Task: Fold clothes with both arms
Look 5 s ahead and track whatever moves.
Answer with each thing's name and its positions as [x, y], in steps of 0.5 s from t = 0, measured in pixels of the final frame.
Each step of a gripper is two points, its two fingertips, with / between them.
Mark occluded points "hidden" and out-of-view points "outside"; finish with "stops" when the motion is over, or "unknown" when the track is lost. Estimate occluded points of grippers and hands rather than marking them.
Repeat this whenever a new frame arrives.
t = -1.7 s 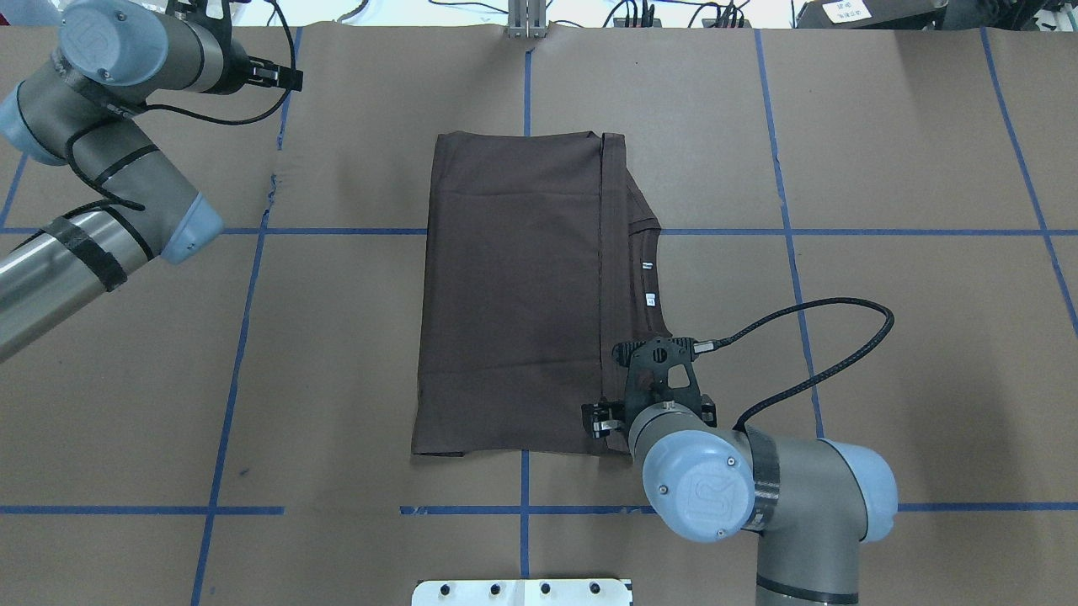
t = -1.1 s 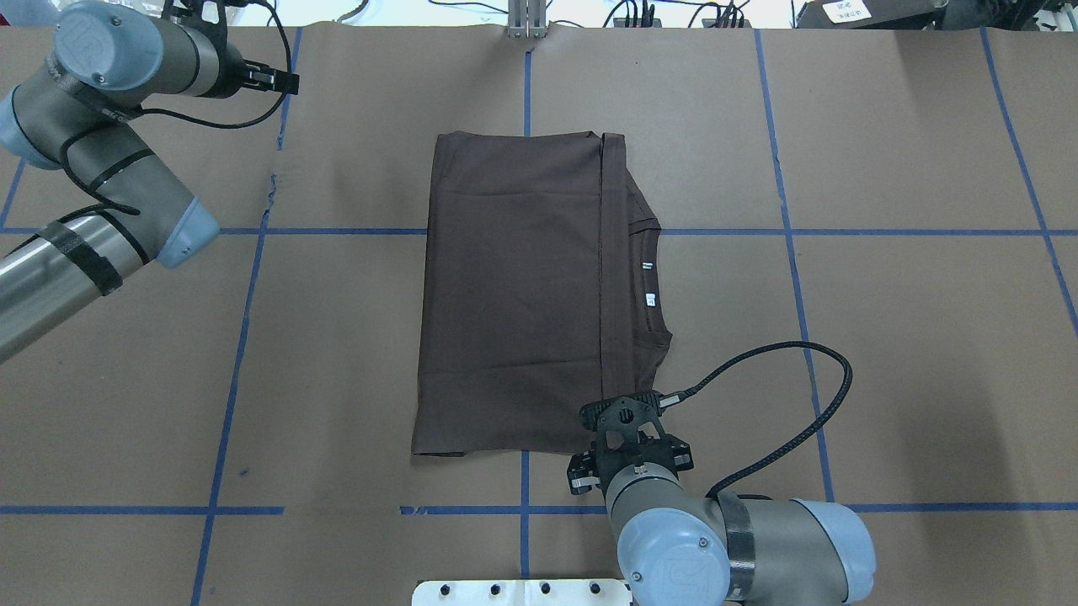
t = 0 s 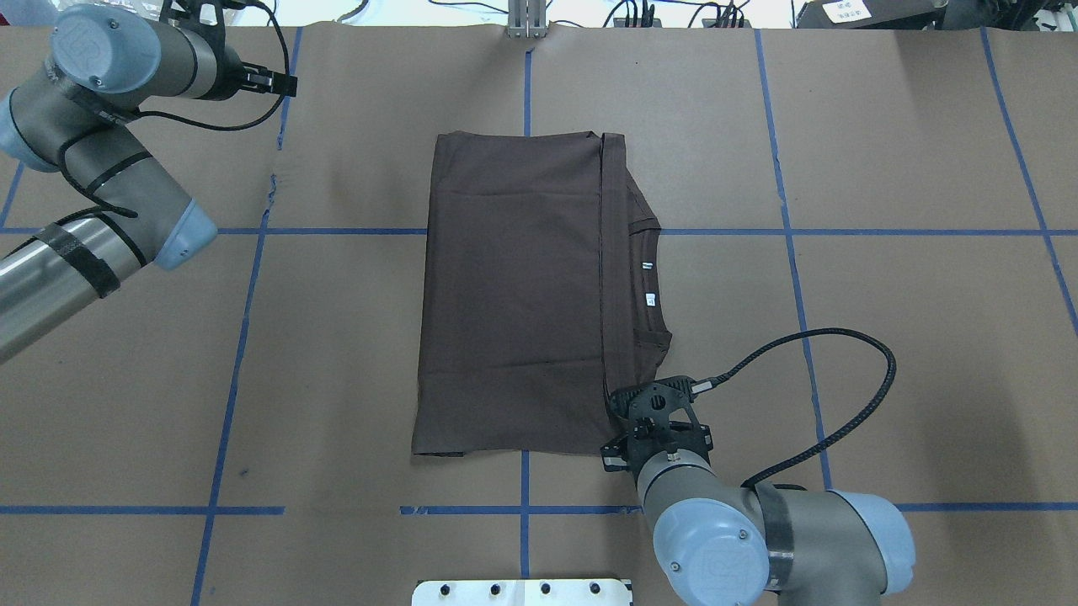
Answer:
robot's left gripper: [233, 73]/[291, 87] [234, 73]/[292, 87] [239, 76]/[296, 89] [247, 97]/[303, 108] [252, 108]/[307, 119] [253, 113]/[308, 124] [251, 114]/[306, 125] [251, 115]/[306, 126] [254, 113]/[309, 124] [283, 183]/[338, 187] [341, 336]/[395, 323]
robot's right gripper: [639, 424]/[640, 424] [667, 452]/[668, 452] [647, 462]/[676, 460] [629, 432]/[699, 426] [622, 415]/[688, 404] [636, 424]/[701, 409] [653, 417]/[715, 397] [689, 414]/[751, 394] [722, 382]/[786, 362] [682, 362]/[747, 357] [662, 364]/[723, 382]

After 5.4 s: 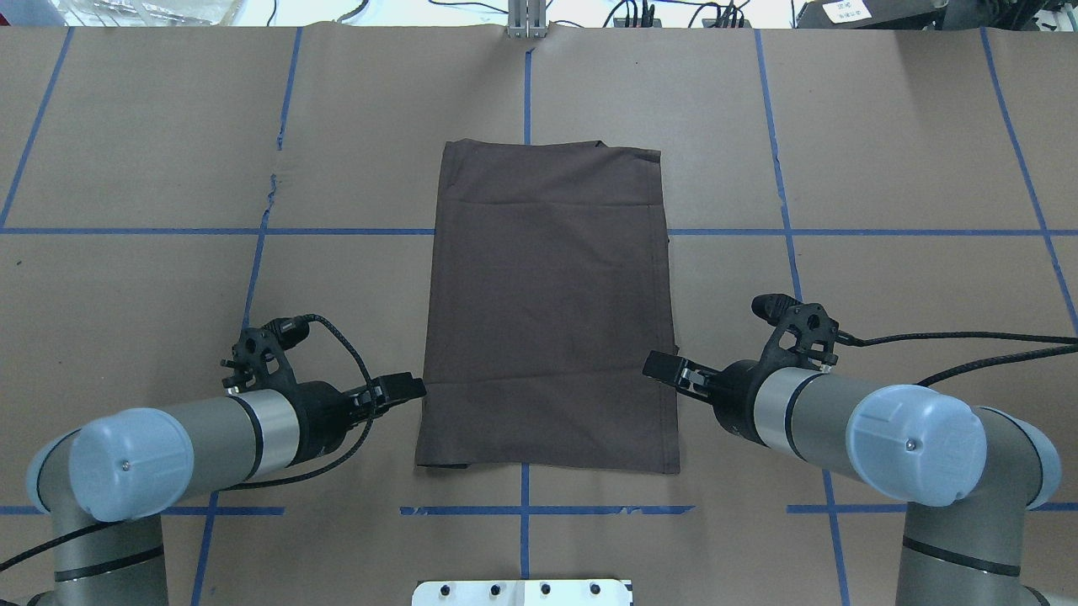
robot's left gripper: [379, 402]/[424, 382] [405, 432]/[438, 415] [420, 448]/[454, 432] [419, 452]/[453, 436] [417, 453]/[451, 437] [423, 455]/[457, 440] [443, 451]/[474, 437] [461, 439]/[465, 437] stops
robot's right gripper: [648, 366]/[707, 391] [647, 365]/[704, 390] [647, 364]/[704, 390] [647, 363]/[705, 388] [647, 363]/[704, 389] [648, 364]/[705, 389] [648, 364]/[705, 389] [648, 364]/[705, 389] [644, 369]/[701, 395] [622, 406]/[673, 440] [605, 427]/[643, 459]

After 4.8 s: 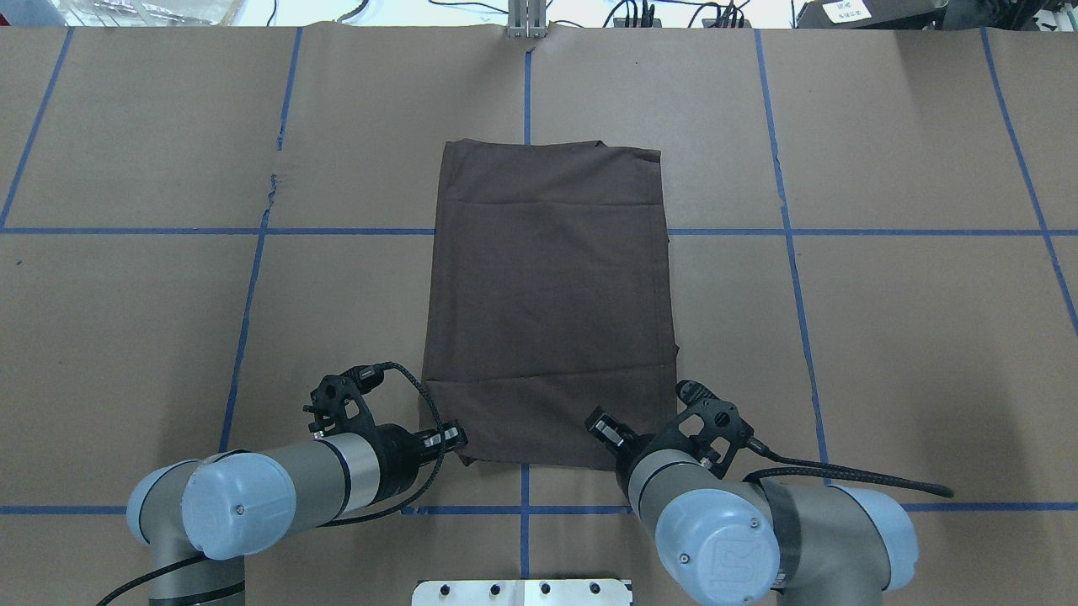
dark brown T-shirt: [549, 308] [549, 308] [549, 308] [549, 308] [549, 307] [549, 305] [541, 322] [529, 338] [526, 324] [522, 311] [522, 308]
robot's left gripper: [464, 436]/[466, 435] [465, 436]/[467, 435] [464, 435]/[466, 434] [464, 435]/[466, 434] [464, 435]/[466, 435] [464, 436]/[467, 435] [459, 439]/[461, 438] [428, 458]/[431, 457] [434, 373]/[436, 372] [430, 265]/[432, 264] [428, 241]/[430, 240]
robot's right gripper: [604, 419]/[647, 455] [607, 431]/[646, 464] [610, 431]/[651, 464] [604, 428]/[644, 460] [599, 420]/[636, 451] [609, 422]/[613, 426] [604, 418]/[607, 420] [623, 446]/[626, 449] [603, 386]/[607, 389] [576, 294]/[578, 297] [573, 269]/[575, 271]

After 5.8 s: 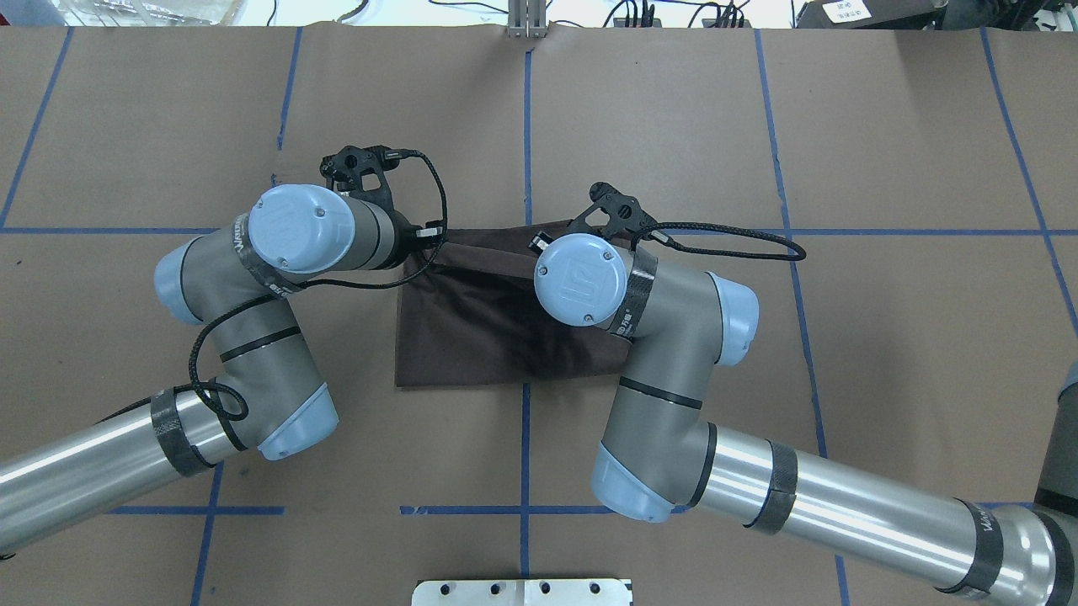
robot's left gripper: [414, 242]/[429, 240] [358, 216]/[417, 215] [352, 213]/[412, 213] [351, 214]/[411, 214] [351, 214]/[411, 213] [363, 225]/[422, 223] [390, 246]/[448, 247] [381, 231]/[437, 232] [303, 175]/[360, 183] [276, 133]/[336, 147] [182, 142]/[246, 164]
robot's right gripper: [570, 264]/[578, 270] [530, 263]/[577, 287] [517, 299]/[577, 312] [536, 268]/[594, 273] [595, 191]/[650, 195] [625, 134]/[684, 137] [627, 139]/[687, 142] [626, 140]/[687, 144] [629, 144]/[690, 147] [637, 152]/[698, 156] [804, 163]/[874, 158]

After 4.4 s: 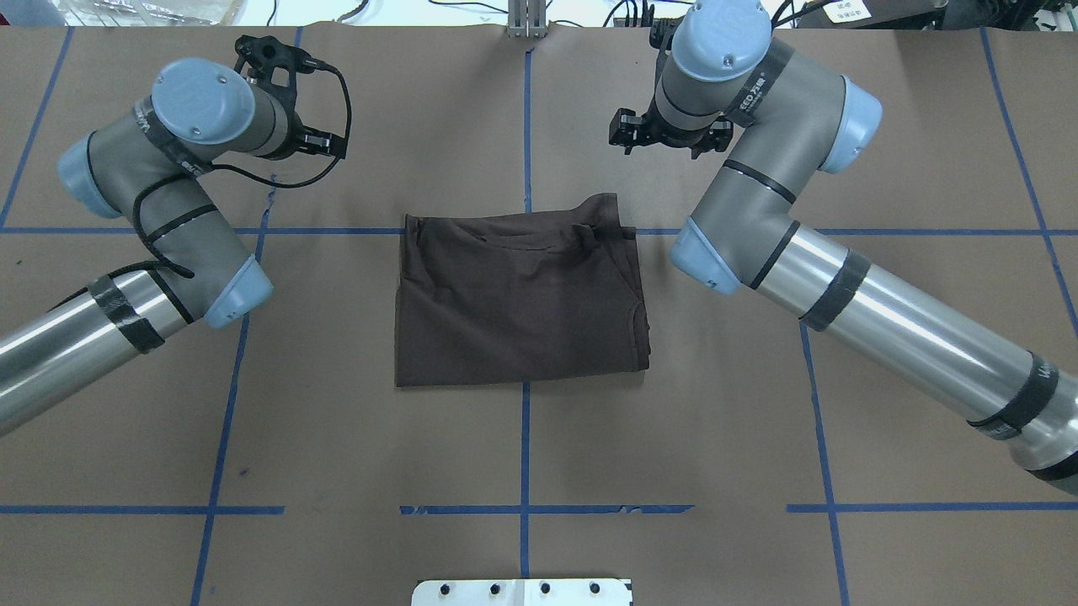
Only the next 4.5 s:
robot's left gripper: [274, 136]/[333, 150] [218, 143]/[280, 161] outside/[61, 161] outside outside outside outside stops
robot's right gripper: [631, 148]/[692, 152] [751, 158]/[818, 157] [1017, 195]/outside outside outside outside stops

